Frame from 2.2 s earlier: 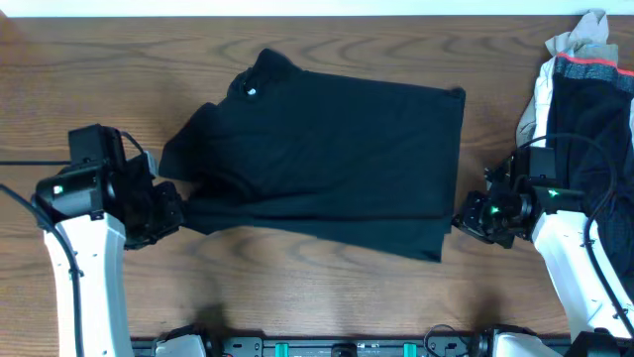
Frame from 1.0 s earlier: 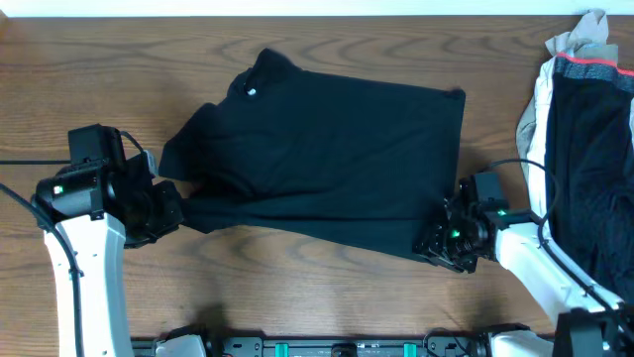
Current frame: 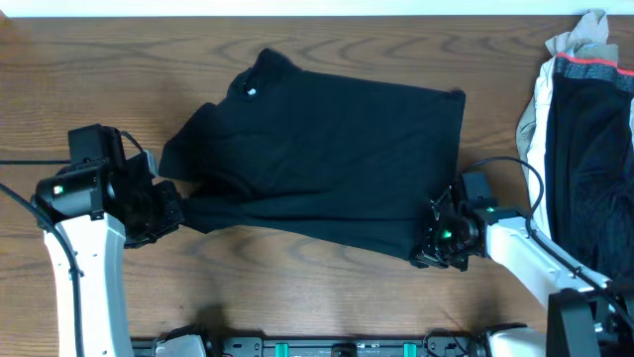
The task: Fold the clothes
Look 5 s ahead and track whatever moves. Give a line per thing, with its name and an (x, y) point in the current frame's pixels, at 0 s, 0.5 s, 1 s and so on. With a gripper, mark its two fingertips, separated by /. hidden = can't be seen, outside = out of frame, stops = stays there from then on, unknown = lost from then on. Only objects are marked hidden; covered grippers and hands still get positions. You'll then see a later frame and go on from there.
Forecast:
black polo shirt: (323, 158) (322, 156) (320, 154) (318, 152) (316, 148) (315, 143) stops
robot's left gripper: (176, 219)/(177, 219) (176, 219)/(177, 219) (176, 219)/(177, 218) (173, 213)/(174, 212) (161, 173)/(162, 172) (172, 176)/(173, 176) (192, 161)/(193, 161) (183, 155)/(208, 151) (186, 189)/(215, 183) (206, 196)/(207, 196) (205, 195)/(206, 195)
robot's right gripper: (413, 256)/(413, 256) (433, 244)/(433, 244) (422, 230)/(422, 230) (427, 213)/(427, 213) (423, 184)/(423, 184) (439, 174)/(439, 174) (436, 163)/(436, 163) (432, 150)/(447, 159) (438, 187)/(454, 196) (439, 202)/(458, 212) (436, 197)/(447, 202)

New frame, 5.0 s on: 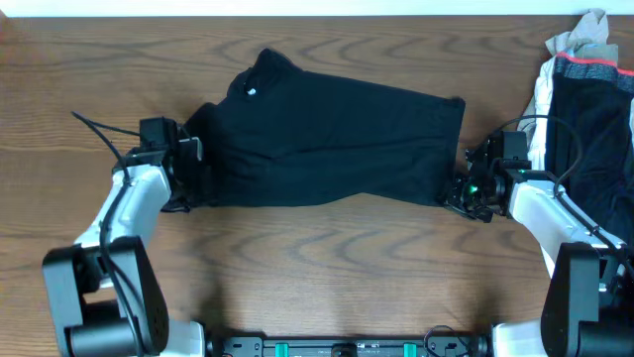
black polo shirt: (314, 141) (317, 145) (320, 149) (322, 156) stops
robot's left gripper: (205, 195)/(206, 195) (201, 190)/(202, 190) (189, 200)/(190, 200) (174, 205)/(196, 198) (207, 168)/(219, 165) (218, 93)/(232, 92) (238, 82)/(261, 81) (250, 92)/(265, 95) (246, 95)/(247, 95) (232, 70)/(233, 71) (231, 78)/(232, 78)
robot's right gripper: (436, 197)/(447, 202) (439, 203)/(439, 203) (478, 205)/(478, 205) (475, 205)/(490, 212) (455, 151)/(469, 156) (453, 110)/(470, 116) (441, 87)/(466, 97) (445, 94)/(471, 105) (448, 93)/(473, 103) (459, 81)/(483, 90) (462, 94)/(483, 104)

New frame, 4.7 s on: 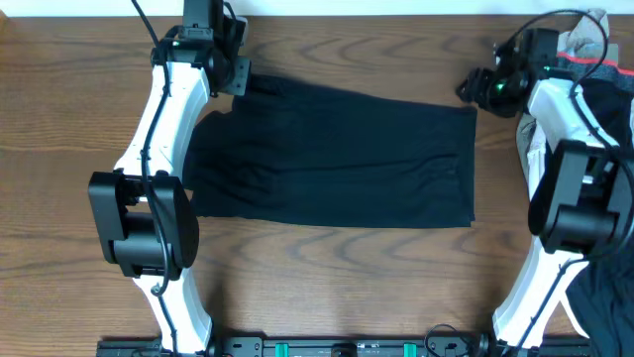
black polo shirt: (322, 159) (322, 159) (322, 159) (324, 164) (320, 178) (316, 181) stops
robot's left gripper: (231, 75)/(232, 76) (230, 77)/(231, 77) (228, 75)/(228, 76) (214, 92)/(215, 93) (205, 137)/(206, 137) (188, 152)/(212, 159) (206, 127)/(235, 133) (229, 137)/(254, 141) (240, 163)/(241, 163) (222, 178)/(223, 178) (172, 178)/(202, 176)
robot's right gripper: (459, 91)/(482, 101) (460, 95)/(475, 103) (460, 108)/(460, 108) (477, 108)/(477, 108) (490, 150)/(490, 150) (484, 163)/(498, 167) (479, 155)/(504, 162) (456, 149)/(479, 155) (450, 148)/(472, 153) (452, 150)/(477, 155) (455, 167)/(482, 174)

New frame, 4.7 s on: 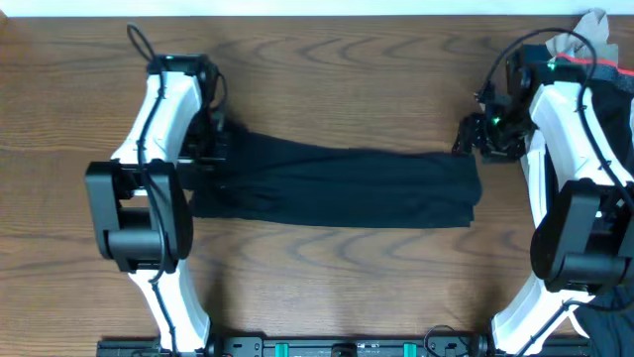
black polo shirt: (317, 182) (315, 182) (314, 182) (314, 182) (314, 182) (336, 178) (357, 174) (369, 172) (343, 175) (331, 176) (331, 176)
robot's left gripper: (203, 177)/(204, 177) (177, 167)/(207, 165) (216, 150)/(219, 150) (215, 164)/(219, 163) (169, 132)/(207, 127) (147, 139)/(193, 134) (146, 145)/(192, 141) stops
robot's right gripper: (455, 154)/(483, 160) (450, 168)/(475, 175) (460, 178)/(460, 178) (466, 180)/(469, 182) (464, 177)/(493, 192) (436, 194)/(442, 195) (472, 177)/(472, 177) (486, 148)/(486, 148) (374, 158)/(374, 158) (323, 167)/(341, 167) (378, 146)/(379, 146)

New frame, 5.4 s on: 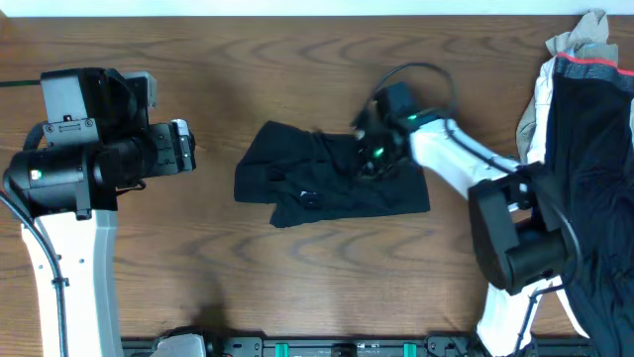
black polo shirt: (331, 176) (331, 176) (331, 176) (339, 176) (344, 177) (332, 177) (329, 177) (325, 178) (327, 178) (330, 182) (333, 182)
robot's left gripper: (145, 144)/(192, 140) (156, 155)/(201, 148) (218, 179)/(253, 164) (253, 184)/(288, 172) (296, 187)/(297, 187) (276, 153)/(277, 152) (288, 160)/(289, 160) (300, 154)/(301, 155) (320, 166)/(321, 167) (340, 170)/(361, 176) (337, 152)/(362, 158)
robot's right gripper: (342, 180)/(342, 180) (343, 185)/(343, 185) (386, 162)/(386, 162) (394, 166)/(394, 166) (395, 166)/(395, 166) (377, 172)/(377, 172) (356, 185)/(356, 185) (316, 192)/(316, 192) (342, 187)/(343, 188) (379, 166)/(381, 166) (380, 171)/(381, 171)

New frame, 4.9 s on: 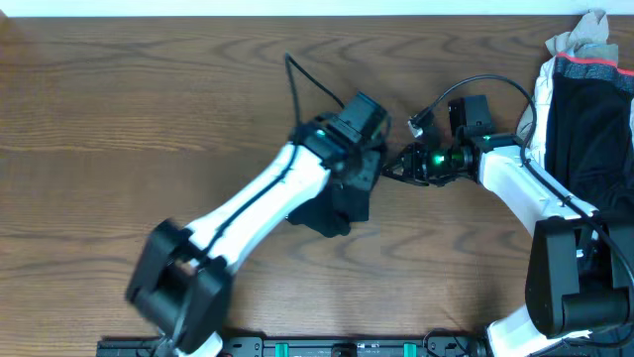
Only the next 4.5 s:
black polo shirt: (334, 182) (332, 181) (338, 181) (342, 183) (343, 182) (336, 175) (329, 168) (218, 123) (172, 126) (164, 136)
robot's left gripper: (348, 165)/(372, 172) (263, 140)/(290, 140) (267, 154)/(293, 155) (272, 153)/(305, 154) (272, 158)/(310, 158) (285, 169)/(323, 171) (321, 184)/(324, 184) (184, 112)/(187, 109) (154, 156)/(157, 143) (97, 174)/(113, 132)
robot's right gripper: (384, 172)/(386, 172) (343, 181)/(343, 181) (390, 210)/(390, 210) (355, 175)/(357, 174) (386, 224)/(386, 224) (378, 188)/(384, 187) (378, 190)/(385, 187) (382, 187)/(389, 185) (383, 189)/(390, 188) (385, 192)/(390, 191)

